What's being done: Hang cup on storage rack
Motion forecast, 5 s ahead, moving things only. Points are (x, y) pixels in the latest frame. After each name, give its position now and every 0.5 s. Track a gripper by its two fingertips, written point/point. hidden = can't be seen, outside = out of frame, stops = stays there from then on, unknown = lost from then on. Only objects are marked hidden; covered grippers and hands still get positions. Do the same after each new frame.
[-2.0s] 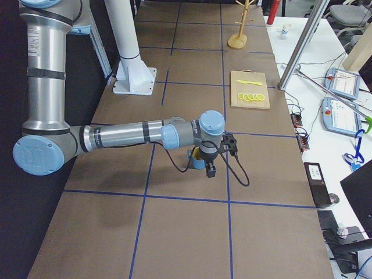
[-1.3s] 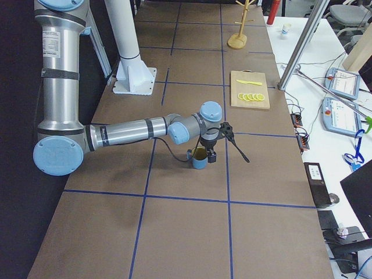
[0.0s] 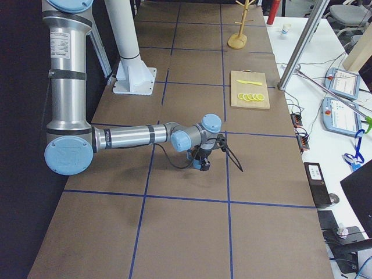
blue cup with yellow interior: (199, 158) (204, 145) (208, 132) (207, 116) (203, 99) (199, 82) (198, 77) stops
robot's left gripper: outside/(201, 1) outside/(201, 1) outside/(201, 1) outside/(201, 1) outside/(202, 1) outside/(201, 1) outside/(201, 1) outside/(201, 1) outside/(202, 1) outside outside
robot's right gripper: (197, 156)/(202, 170) (200, 160)/(202, 165) (208, 144)/(208, 145) (211, 112)/(211, 113) (204, 89)/(204, 90) (198, 80)/(198, 80) (196, 79)/(195, 81) (202, 69)/(199, 77) (219, 67)/(217, 78) (233, 98)/(235, 111) (224, 143)/(230, 159)

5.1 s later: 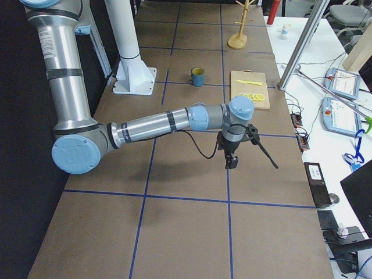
blue cup with yellow interior: (198, 77) (198, 77) (198, 77) (198, 77) (198, 77) (198, 77) (198, 78) (198, 79) (198, 77) (203, 69) (216, 55)
robot's left gripper: outside outside/(213, 4) (218, 22)/(209, 24) (212, 43)/(202, 47) (198, 61)/(188, 66) (196, 72)/(186, 77) (197, 74)/(188, 78) (196, 76)/(192, 78) (195, 75)/(193, 76) (196, 70)/(195, 70) (210, 56)/(210, 54)
robot's right gripper: (220, 150)/(227, 167) (201, 176)/(206, 196) stops

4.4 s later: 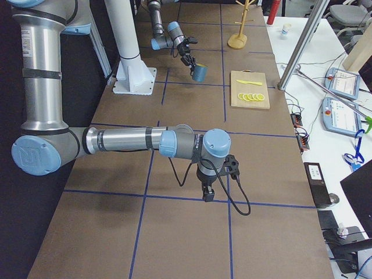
blue cup with yellow interior: (199, 73) (212, 59) (231, 40) (250, 20) (251, 15) (251, 11) (250, 8) (247, 10) (246, 11) (248, 13) (249, 13)
robot's left gripper: (195, 72)/(193, 72) (205, 61)/(205, 60) (228, 38)/(229, 35) (244, 18)/(246, 15) (244, 15)/(246, 11) (246, 8)/(248, 5) (245, 7)/(246, 4) (241, 9)/(242, 6) (240, 10)/(241, 7) (237, 14)/(242, 4) (235, 13)/(241, 0)

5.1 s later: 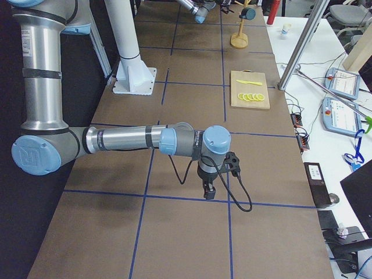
robot's left gripper: (234, 12)/outside (221, 4)/outside (214, 5)/outside (215, 4)/(212, 2) outside/(217, 2) outside outside outside outside stops
robot's right gripper: (201, 176)/(206, 196) (201, 176)/(206, 196) (200, 176)/(205, 197) (200, 177)/(204, 198) (199, 178)/(203, 198) (198, 179)/(202, 199) (198, 179)/(202, 199) (197, 179)/(201, 200) (196, 181)/(197, 202) stops

